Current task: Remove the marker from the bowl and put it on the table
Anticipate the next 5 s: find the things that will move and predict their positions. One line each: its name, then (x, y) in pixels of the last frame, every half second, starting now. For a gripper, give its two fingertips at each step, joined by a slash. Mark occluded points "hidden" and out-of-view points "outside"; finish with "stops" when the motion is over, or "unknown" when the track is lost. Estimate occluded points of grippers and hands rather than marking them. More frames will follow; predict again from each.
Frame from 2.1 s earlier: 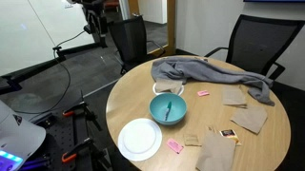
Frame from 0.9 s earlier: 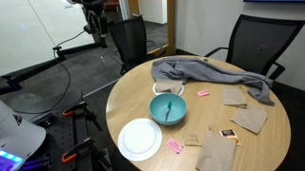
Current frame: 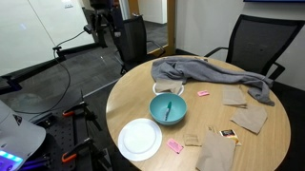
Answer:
gripper: (118, 44)/(103, 43) (128, 51)/(109, 51) (147, 62)/(124, 65) (157, 72)/(133, 76) (157, 74)/(134, 77) (161, 80)/(138, 82) (171, 89)/(147, 90) (181, 87)/(158, 88) (181, 91)/(160, 90) (180, 94)/(161, 91) (177, 96)/(159, 93)

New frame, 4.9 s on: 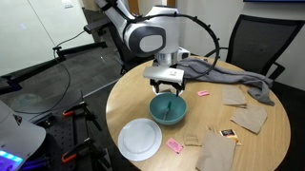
green-capped marker: (168, 111) (168, 111) (168, 111) (168, 111) (168, 111) (169, 109) (167, 100) (159, 83) (153, 68) (147, 67) (145, 66)
gripper: (177, 95)/(159, 92) (175, 98)/(159, 95) (171, 103)/(158, 101) (171, 110)/(159, 107) (171, 113)/(165, 112) (171, 113)/(169, 112) (170, 100)/(167, 100) (163, 81)/(160, 81) (155, 67)/(153, 68) (148, 66)/(146, 66) (147, 66)/(145, 66)

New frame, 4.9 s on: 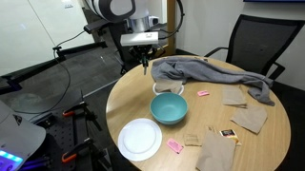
green-capped marker: (145, 66) (144, 67) (142, 67) (138, 70) (133, 74) (130, 77) (130, 83) stops
gripper: (147, 66)/(145, 66) (146, 66)/(144, 66) (144, 66)/(142, 66) (138, 69)/(136, 69) (133, 73)/(131, 73) (132, 77)/(130, 76) (134, 79)/(128, 76) (137, 81)/(126, 76) (138, 84)/(128, 78) (133, 83)/(124, 76) (128, 80)/(120, 74)

